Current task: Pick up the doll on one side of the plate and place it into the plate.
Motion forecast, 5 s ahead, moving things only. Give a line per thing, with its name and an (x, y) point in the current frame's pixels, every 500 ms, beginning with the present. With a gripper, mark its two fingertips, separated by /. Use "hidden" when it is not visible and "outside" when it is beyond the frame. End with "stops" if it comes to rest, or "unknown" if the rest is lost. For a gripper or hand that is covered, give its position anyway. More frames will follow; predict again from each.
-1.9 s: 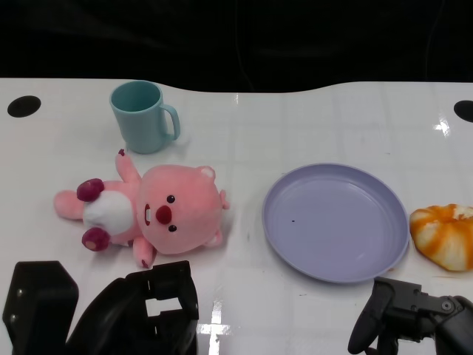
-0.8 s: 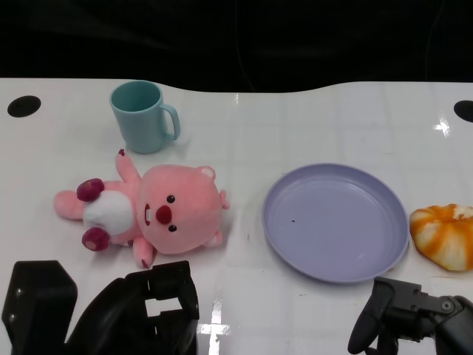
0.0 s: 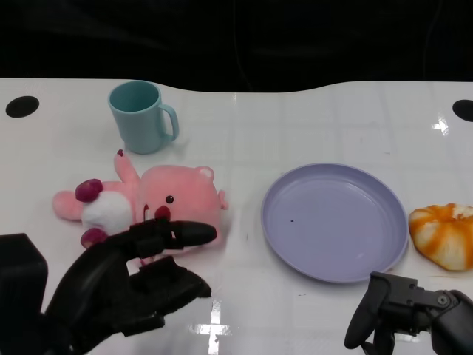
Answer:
pink plush doll: (152, 209) (152, 209) (152, 209) (152, 209) (152, 209) (152, 202) (153, 195) (157, 207) (157, 209) (177, 193) (246, 180)
left gripper: (209, 291)/(216, 234) (188, 271)/(193, 184) (160, 257)/(171, 158) (140, 243)/(153, 146) (135, 238)/(146, 160) (130, 226)/(143, 170) (130, 215)/(138, 177) (135, 225)/(144, 185) (137, 228)/(143, 184) (158, 214)/(161, 165) (226, 201)/(233, 149)
right gripper: (367, 348)/(348, 346) (367, 348)/(348, 346) (368, 349)/(348, 346) (368, 349)/(348, 347) (368, 350)/(348, 348) (367, 353)/(347, 351) (366, 354)/(344, 354) (362, 354)/(341, 353) stops

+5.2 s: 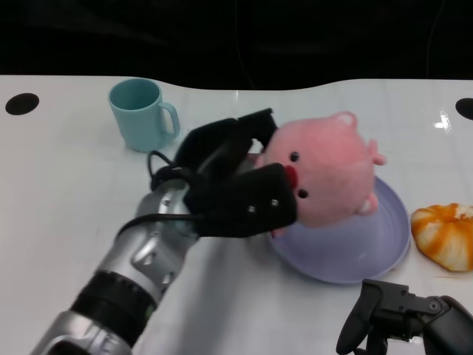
pink plush doll: (284, 177) (322, 177) (329, 194) (324, 205) stops
left gripper: (262, 197)/(271, 146) (299, 197)/(308, 148) (311, 207)/(324, 151) (300, 220)/(316, 153) (285, 229)/(302, 151) (271, 239)/(287, 149) (244, 253)/(264, 187) (205, 254)/(231, 255) (198, 290)/(211, 287) (192, 297)/(201, 294) (191, 302)/(198, 298)

